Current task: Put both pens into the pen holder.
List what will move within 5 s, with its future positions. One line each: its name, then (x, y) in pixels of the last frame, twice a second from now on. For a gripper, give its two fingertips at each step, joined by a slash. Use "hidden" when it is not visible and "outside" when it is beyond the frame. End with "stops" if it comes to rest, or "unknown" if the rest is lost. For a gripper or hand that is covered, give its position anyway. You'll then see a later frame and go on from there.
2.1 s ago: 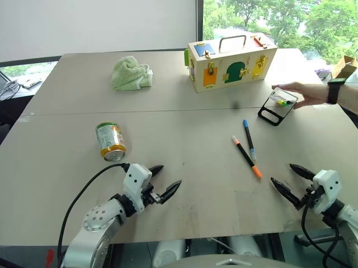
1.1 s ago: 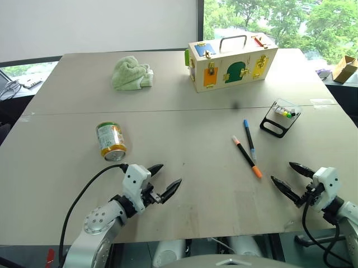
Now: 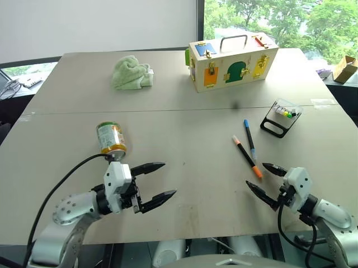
black pen with orange ends: (247, 157) (243, 158) (240, 159) (236, 156) (231, 153) (210, 144) (205, 149) (211, 149) (230, 142) (255, 126) (271, 110)
black pen with blue ends: (249, 140) (249, 140) (249, 140) (249, 140) (249, 140) (249, 140) (249, 140) hidden hidden (254, 138) (262, 137)
left gripper: (166, 164)/(177, 190) (162, 155)/(175, 176) (165, 153)/(180, 166) (168, 147)/(182, 156) (171, 142)/(183, 146) (187, 130)/(192, 129) (201, 132)/(204, 134) (217, 134)/(219, 138) (215, 122)/(222, 132) (206, 112)/(218, 129) (205, 111)/(218, 130)
right gripper: (246, 181)/(262, 163) (248, 171)/(257, 163) (252, 165)/(255, 163) (246, 165)/(249, 162) (240, 165)/(243, 161) (225, 161)/(228, 155) (217, 164)/(227, 148) (209, 159)/(219, 144) (221, 144)/(229, 136) (250, 120)/(256, 114) (270, 98)/(280, 91)

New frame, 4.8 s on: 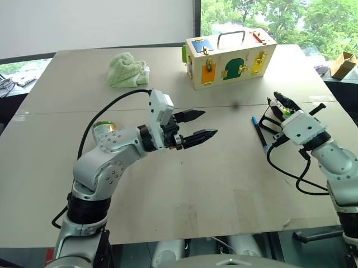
black pen with orange ends: (271, 110) hidden (282, 113) (280, 113) (277, 113) stops
black pen with blue ends: (262, 137) (262, 137) (262, 137) (261, 137) (260, 137) (244, 137) (213, 123) (211, 128) (215, 142) (217, 148) (229, 140)
left gripper: (205, 112)/(218, 130) (206, 110)/(219, 130) (205, 111)/(217, 131) (199, 118)/(210, 138) (194, 125)/(203, 145) (193, 111)/(204, 121) (194, 104)/(196, 103) (195, 104)/(198, 103) (214, 122)/(217, 124) (222, 126)/(225, 132) (216, 114)/(225, 125)
right gripper: (267, 98)/(274, 92) (275, 97)/(288, 88) (277, 100)/(302, 88) (269, 122)/(285, 114) (260, 144)/(269, 141) (248, 149)/(253, 146) (224, 142)/(228, 137) (222, 145)/(226, 140) (210, 149)/(218, 140) (205, 147)/(213, 139) (217, 134)/(223, 129)

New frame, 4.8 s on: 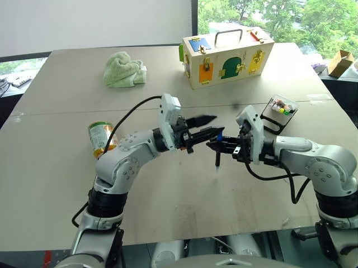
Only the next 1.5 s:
black pen with blue ends: (218, 149) (245, 128) (271, 107) (281, 99)
left gripper: (217, 117)/(225, 127) (215, 109)/(224, 121) (213, 102)/(223, 116) (212, 99)/(223, 113)
right gripper: (206, 143)/(211, 139) (234, 119)/(240, 114) (262, 94)/(269, 90) (272, 84)/(280, 80)

